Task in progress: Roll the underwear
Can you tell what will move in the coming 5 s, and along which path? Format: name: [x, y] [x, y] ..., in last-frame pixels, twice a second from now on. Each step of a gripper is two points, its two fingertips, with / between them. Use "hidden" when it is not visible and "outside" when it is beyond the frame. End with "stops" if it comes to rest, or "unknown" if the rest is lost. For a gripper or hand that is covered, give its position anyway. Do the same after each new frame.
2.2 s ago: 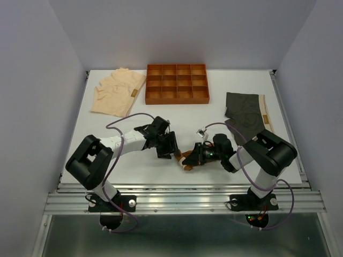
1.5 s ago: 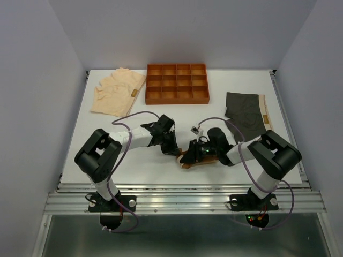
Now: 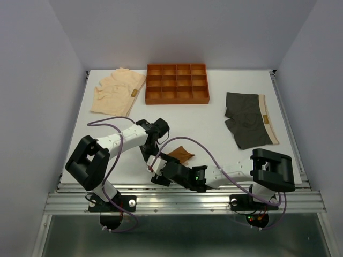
brown underwear: [173, 158] [171, 157] [170, 156] [169, 157] [169, 156] [171, 156] [169, 156] [167, 156] [165, 157] stops
robot's left gripper: [154, 165]/[154, 165] [154, 165]/[154, 165] [151, 165]/[156, 162] [146, 160]/[153, 155] [151, 161]/[159, 156] [156, 164]/[163, 160] [163, 160]/[163, 160] [155, 158]/[155, 158] [153, 163]/[153, 163] stops
robot's right gripper: [157, 174]/[163, 160] [155, 177]/[159, 165] [159, 173]/[160, 171] [162, 168]/[163, 166] [164, 165]/[165, 164] [168, 164]/[169, 163] [168, 164]/[170, 162] [168, 168]/[174, 158] [157, 173]/[162, 160] [151, 178]/[157, 165] [155, 171]/[156, 168]

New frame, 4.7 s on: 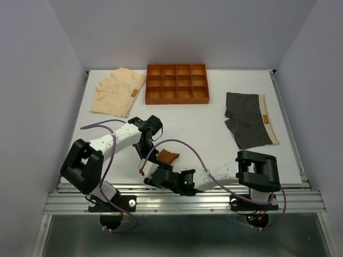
brown underwear: [163, 160] [165, 160] [165, 159] [169, 158] [170, 157] [171, 157] [171, 156] [170, 157] [165, 159] [163, 161] [164, 163]
robot's left gripper: [152, 166]/[152, 166] [153, 166]/[154, 165] [143, 149]/[149, 144] [145, 152]/[152, 148] [156, 156]/[165, 151] [158, 161]/[166, 157] [158, 160]/[167, 155] [163, 156]/[163, 156] [155, 158]/[155, 158] [155, 164]/[155, 164] [155, 167]/[155, 167]
robot's right gripper: [152, 175]/[157, 165] [156, 170]/[156, 170] [163, 164]/[164, 163] [170, 161]/[171, 160] [170, 160]/[171, 160] [171, 158]/[172, 158] [171, 158]/[172, 157] [169, 160]/[172, 156] [171, 166]/[177, 156] [166, 178]/[171, 165] [156, 178]/[161, 164]

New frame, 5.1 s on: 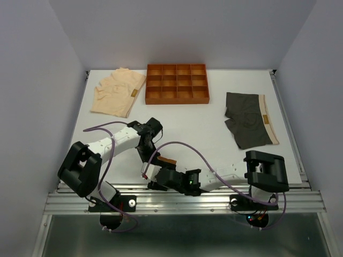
robot's left gripper: [155, 167]/[155, 167] [156, 166]/[156, 166] [150, 143]/[157, 138] [150, 151]/[158, 146] [158, 159]/[166, 153] [166, 156]/[166, 156] [165, 155]/[165, 155] [164, 157]/[164, 157] [164, 158]/[164, 158] [164, 159]/[164, 159] [161, 153]/[168, 150]
robot's right gripper: [156, 178]/[161, 165] [159, 171]/[160, 170] [164, 168]/[166, 165] [169, 163]/[171, 161] [169, 163]/[170, 162] [170, 162]/[171, 161] [173, 167]/[178, 159] [166, 166]/[173, 155] [163, 168]/[171, 156] [164, 168]/[169, 159] [166, 168]/[170, 161]

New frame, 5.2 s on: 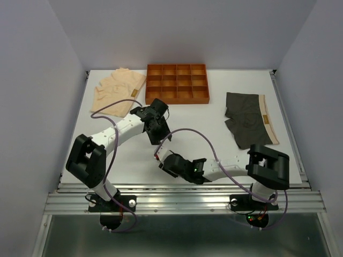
brown underwear: [166, 160] [182, 137] [205, 97] [218, 77] [215, 78] [210, 82] [203, 88] [200, 92] stops
robot's left gripper: [161, 144]/[170, 140] [149, 121]/[157, 116] [139, 93]/[146, 89] [145, 94]/[150, 92] [143, 95]/[147, 94] [146, 94]/[147, 94] stops
robot's right gripper: [169, 166]/[173, 160] [183, 143]/[188, 139] [207, 94]/[213, 91] [220, 79]/[226, 76] [219, 80]/[223, 76] [216, 80]/[220, 76] [204, 87]/[208, 83] [200, 94]/[203, 90] [201, 93]/[205, 89] [201, 94]/[205, 90] [199, 95]/[205, 90]

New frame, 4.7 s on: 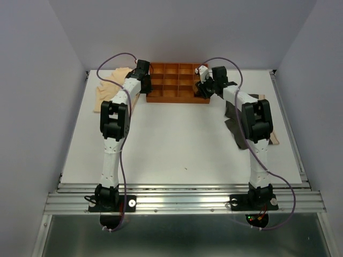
robot's left gripper: [147, 93]/[148, 92] [147, 93]/[148, 92] [147, 93]/[148, 92] [147, 93]/[148, 92] [147, 93]/[148, 92] [147, 93]/[148, 92] [147, 93]/[148, 92] [147, 92]/[149, 92] [147, 92]/[150, 91] [141, 82]/[154, 78] [130, 72]/[146, 66]
robot's right gripper: [200, 95]/[204, 91] [198, 94]/[205, 88] [195, 87]/[203, 81] [194, 90]/[200, 85] [198, 90]/[201, 88] [197, 91]/[199, 89] [197, 94]/[200, 91] [196, 95]/[201, 89] [194, 91]/[201, 85] [193, 85]/[206, 76] [239, 97]/[255, 103]

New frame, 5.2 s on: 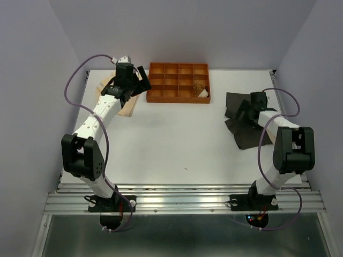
dark grey underwear: [250, 120] [238, 125] [199, 152] [193, 153] [188, 155] [183, 155] [182, 149] [181, 144] stops
robot's left gripper: [134, 91]/[150, 85] [148, 116]/[163, 111] [146, 121]/[161, 115] [143, 136]/[157, 130] [161, 139]/[171, 136] [169, 138]/[169, 138] [158, 153]/[161, 151] [139, 152]/[148, 145] [138, 153]/[145, 147] [146, 145]/[146, 145] [139, 152]/[139, 152]
robot's right gripper: [238, 118]/[253, 126] [217, 134]/[232, 138] [174, 173]/[188, 167] [171, 187]/[182, 175] [191, 161]/[206, 157] [187, 145]/[201, 141] [174, 136]/[181, 124] [185, 138]/[194, 125] [192, 173]/[201, 159] [193, 170]/[197, 163] [189, 171]/[189, 171]

